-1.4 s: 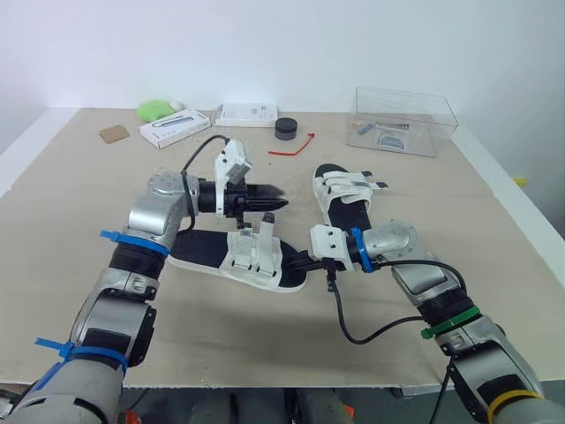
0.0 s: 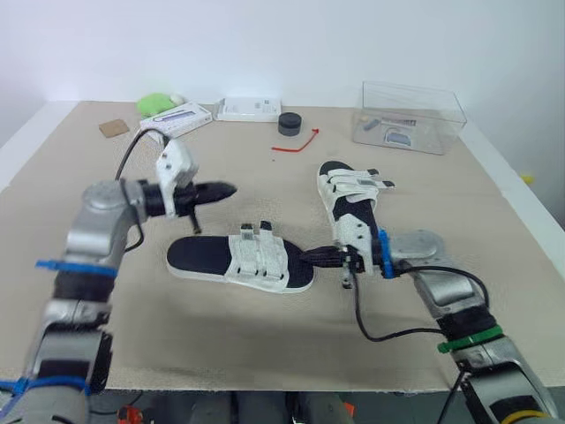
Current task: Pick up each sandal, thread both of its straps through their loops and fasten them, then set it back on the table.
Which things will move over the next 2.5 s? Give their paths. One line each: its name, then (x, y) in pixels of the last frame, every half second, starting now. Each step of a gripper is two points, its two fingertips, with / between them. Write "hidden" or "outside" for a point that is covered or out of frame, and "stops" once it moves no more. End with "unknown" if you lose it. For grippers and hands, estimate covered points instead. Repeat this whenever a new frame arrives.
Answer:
white sandal with black insole: (241, 260) (241, 260) (242, 260) (230, 251) (169, 204) (165, 204)
left gripper: (236, 187)/(237, 190) (227, 224)/(223, 249) (254, 229)/(247, 249) (236, 223)/(234, 230) (157, 178)/(162, 181) (153, 179)/(159, 183)
right gripper: (299, 258)/(300, 254) (328, 259)/(332, 223) (335, 262)/(339, 226) (333, 257)/(340, 221) (328, 232)/(341, 198) (325, 231)/(337, 196)

